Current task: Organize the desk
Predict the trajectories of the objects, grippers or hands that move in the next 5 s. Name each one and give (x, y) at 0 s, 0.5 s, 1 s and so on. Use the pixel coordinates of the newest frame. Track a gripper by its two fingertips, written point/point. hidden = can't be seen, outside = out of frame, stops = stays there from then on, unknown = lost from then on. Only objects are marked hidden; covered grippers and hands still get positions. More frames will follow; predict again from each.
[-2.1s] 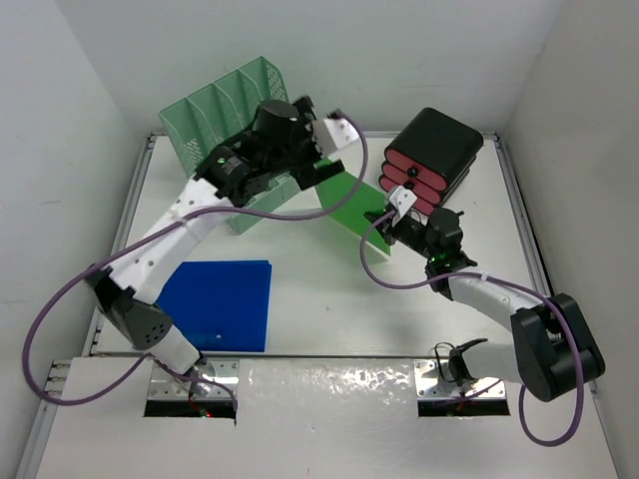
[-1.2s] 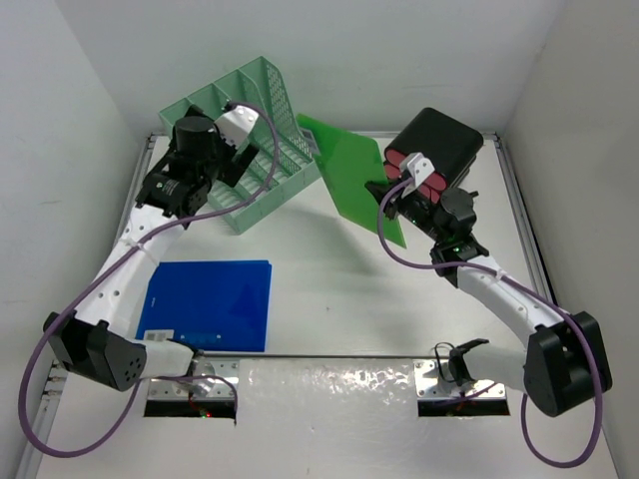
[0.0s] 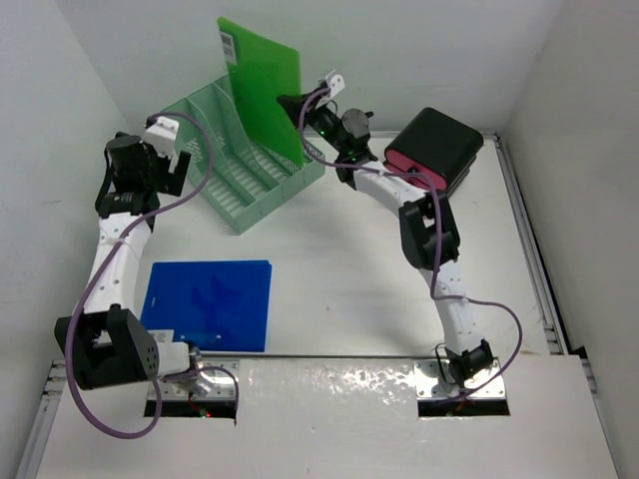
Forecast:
green clipboard: (265, 92) (252, 108) (249, 113) (250, 116) (262, 114) stops
blue clipboard: (207, 305) (207, 305) (207, 305) (207, 305) (207, 305) (207, 305) (214, 304) (224, 304) (226, 295) (234, 297) (234, 297)
robot's left gripper: (129, 162)/(171, 174) (134, 163)/(175, 176) (141, 194)/(178, 206) (142, 195)/(179, 207) (123, 262)/(154, 265) (134, 315)/(156, 315) (149, 333)/(157, 333) (158, 331)/(159, 331) (154, 283)/(155, 284) (146, 257)/(155, 262) (161, 302)/(172, 304)
robot's right gripper: (279, 97)/(279, 97) (266, 117)/(266, 117) (262, 125)/(262, 125) (262, 140)/(263, 140) (273, 174)/(295, 149) (266, 239)/(281, 207) (260, 276)/(274, 244) (274, 300)/(290, 271) (278, 283)/(289, 253) (265, 250)/(274, 224) (267, 291)/(276, 264)

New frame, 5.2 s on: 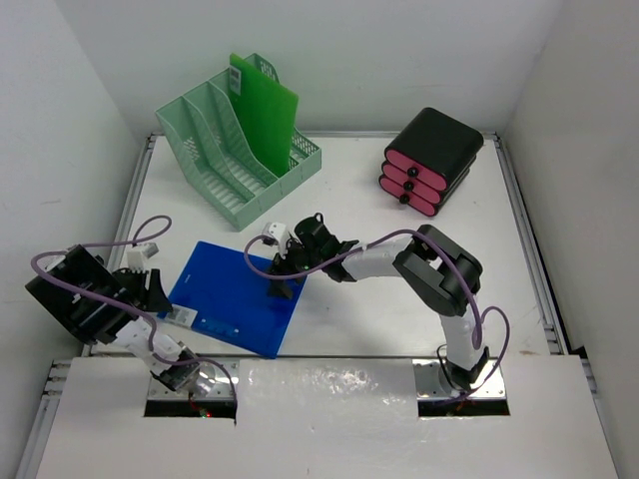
blue clipboard: (234, 297) (236, 300) (243, 301) (249, 296) (252, 287) (254, 282) (254, 283) (250, 287) (247, 290) stops
robot's left gripper: (162, 307)/(173, 309) (167, 310)/(176, 312) (182, 326)/(184, 326) (181, 313)/(182, 313) (182, 292)/(183, 292) (182, 283)/(183, 284) (183, 273)/(184, 274) (183, 271)/(184, 272) (184, 259)/(185, 260) (188, 231)/(205, 254) (214, 257)/(215, 258)
robot's right gripper: (267, 293)/(279, 266) (261, 295)/(276, 270) (259, 300)/(276, 275) (264, 303)/(280, 277) (269, 272)/(282, 248) (256, 253)/(265, 232) (261, 250)/(270, 235) (256, 261)/(256, 254) (257, 264)/(257, 263) (252, 261)/(252, 260) (258, 263)/(258, 263)

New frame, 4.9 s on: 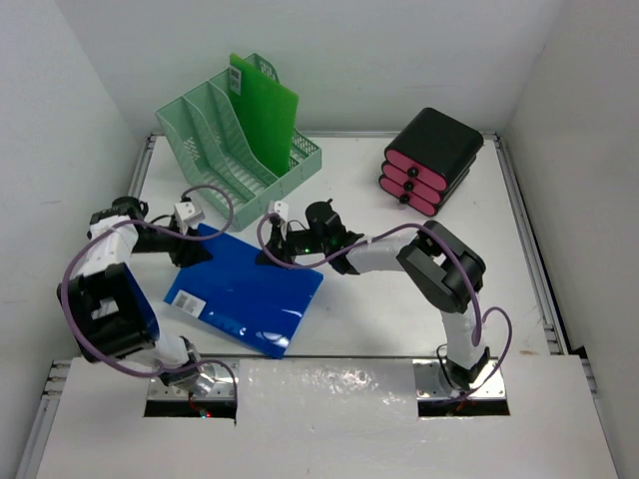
blue clipboard: (245, 290) (249, 294) (244, 291) (247, 286) (259, 277) (262, 236) (267, 168) (252, 107) (251, 99) (248, 73) (233, 79)
robot's left gripper: (209, 247)/(213, 256) (216, 252)/(217, 253) (219, 253)/(220, 255) (194, 179)/(217, 210) (156, 153)/(194, 174) (144, 186)/(182, 199) (121, 203)/(158, 209) (126, 208)/(161, 214) (134, 218)/(166, 223) stops
robot's right gripper: (254, 262)/(254, 262) (255, 269)/(256, 255) (250, 269)/(250, 268) (261, 268)/(261, 268) (282, 270)/(283, 270) (286, 256)/(286, 255) (294, 180)/(295, 179) (263, 104)/(263, 104) (262, 108)/(262, 108) (265, 86)/(265, 85) (248, 88)/(249, 88)

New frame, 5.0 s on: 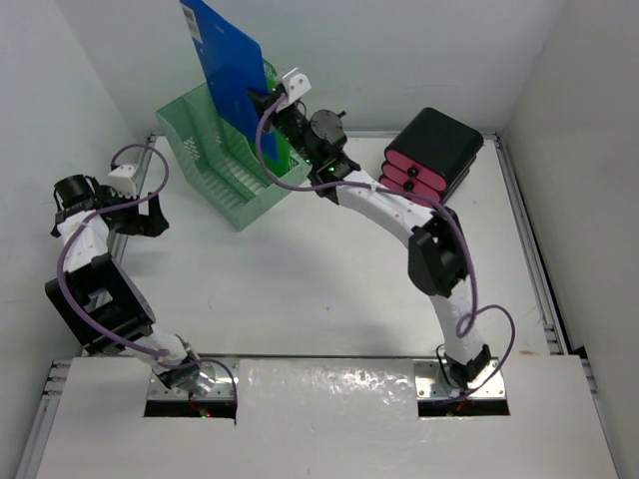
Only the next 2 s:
blue clipboard: (234, 78) (228, 111) (228, 133) (227, 138) (227, 138)
robot's left gripper: (137, 218)/(168, 224) (135, 218)/(167, 224) (136, 219)/(167, 225) (130, 219)/(164, 226) (142, 251)/(177, 256)
robot's right gripper: (248, 88)/(249, 88) (241, 125)/(241, 124) (243, 156)/(251, 149) (294, 173)/(325, 147) (419, 287)/(455, 287)

